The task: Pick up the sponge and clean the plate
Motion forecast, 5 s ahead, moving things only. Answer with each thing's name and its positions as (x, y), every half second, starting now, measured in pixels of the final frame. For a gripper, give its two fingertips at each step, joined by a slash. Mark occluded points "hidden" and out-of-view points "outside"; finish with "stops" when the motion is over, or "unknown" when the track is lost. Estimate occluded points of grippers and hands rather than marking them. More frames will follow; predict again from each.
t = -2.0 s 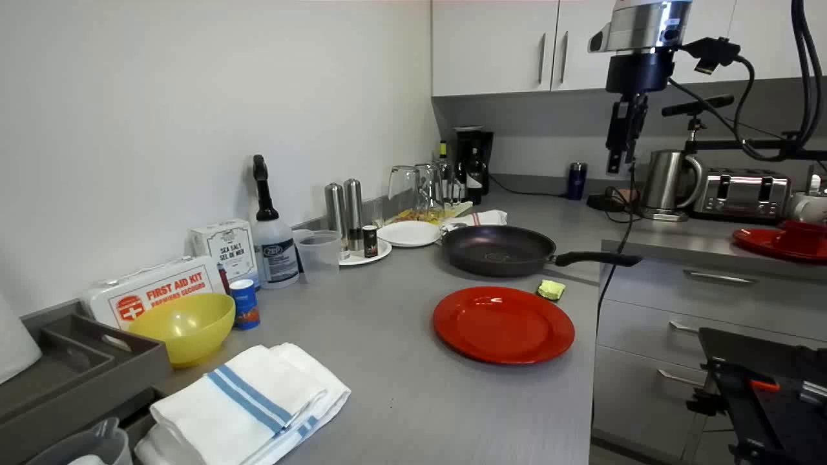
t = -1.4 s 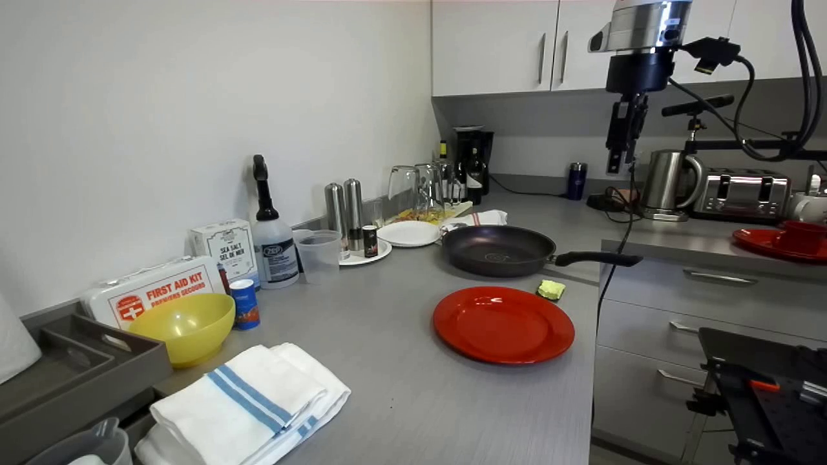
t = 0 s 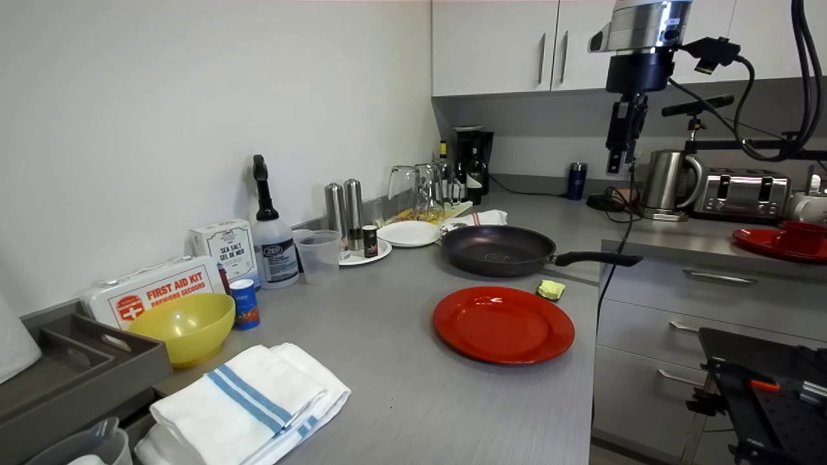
gripper: (622, 162)/(611, 175) (622, 162)/(611, 175) (623, 162)/(611, 175) (619, 165)/(607, 178) (605, 195)/(589, 212) (627, 213)/(605, 229) (615, 224)/(591, 238) (600, 236)/(576, 249) (592, 254)/(568, 270) (590, 276)/(563, 293) (585, 286)/(557, 302)

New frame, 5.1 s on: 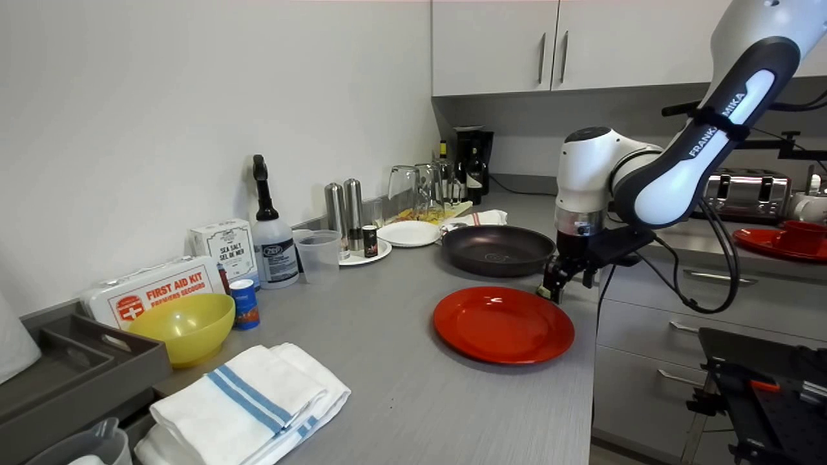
gripper: (585, 286)/(556, 302) (583, 287)/(552, 301) (583, 287)/(551, 301) (583, 289)/(551, 302) (583, 289)/(551, 302) (579, 286)/(547, 297) (570, 284)/(547, 300) (563, 275)/(543, 292) (559, 286)/(539, 301) (549, 287)/(535, 297) (546, 285)/(532, 294)

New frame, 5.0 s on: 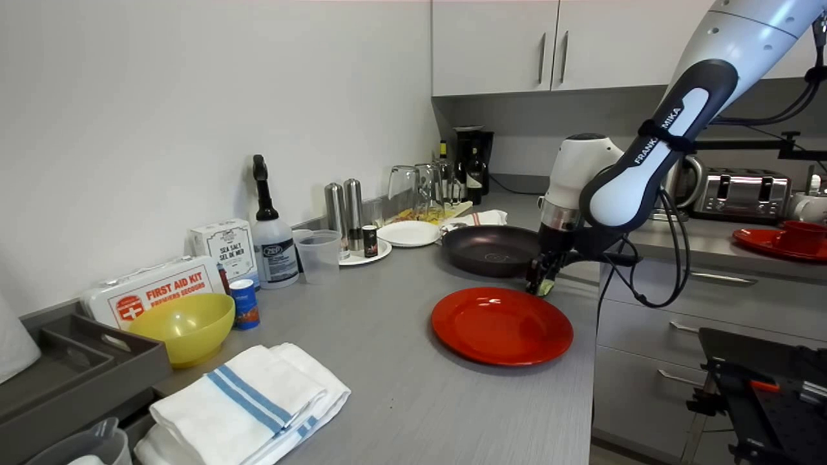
yellow-green sponge: (543, 287) (521, 265) (504, 267) (506, 277) (513, 290) (522, 301) (532, 301) (517, 302) (483, 302) (474, 312) (485, 316)
gripper: (546, 285)/(532, 294) (524, 263)/(510, 272) (508, 262)/(492, 270) (501, 278)/(481, 286) (517, 295)/(498, 306) (529, 297)/(511, 311) (541, 296)/(525, 313) (527, 299)/(510, 315) (492, 299)/(471, 312) (481, 309)/(460, 324) (493, 311)/(473, 328)

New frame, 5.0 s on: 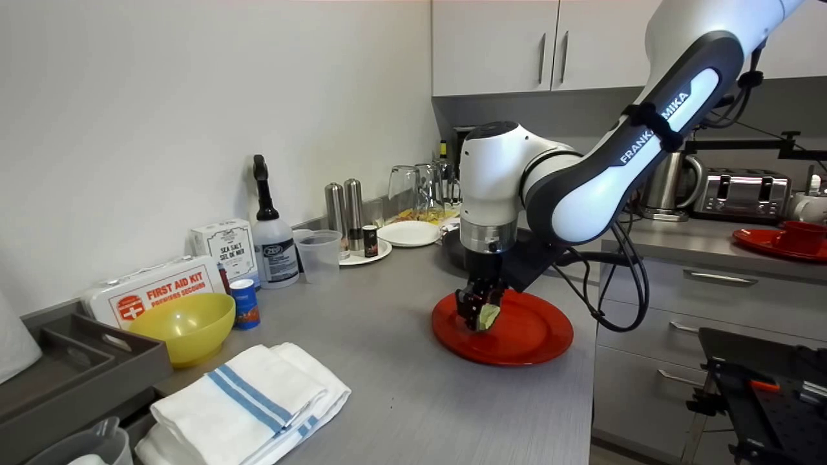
yellow-green sponge: (485, 316) (458, 308) (434, 301) (422, 302) stops
gripper: (493, 311)/(473, 328) (480, 305)/(457, 319) (448, 263)/(412, 264) (443, 229)/(408, 221) (468, 273)/(430, 273) (477, 295)/(438, 299) (479, 292)/(442, 298) (479, 289)/(443, 296) (479, 292)/(453, 309) (479, 285)/(465, 309) (479, 281)/(470, 306)

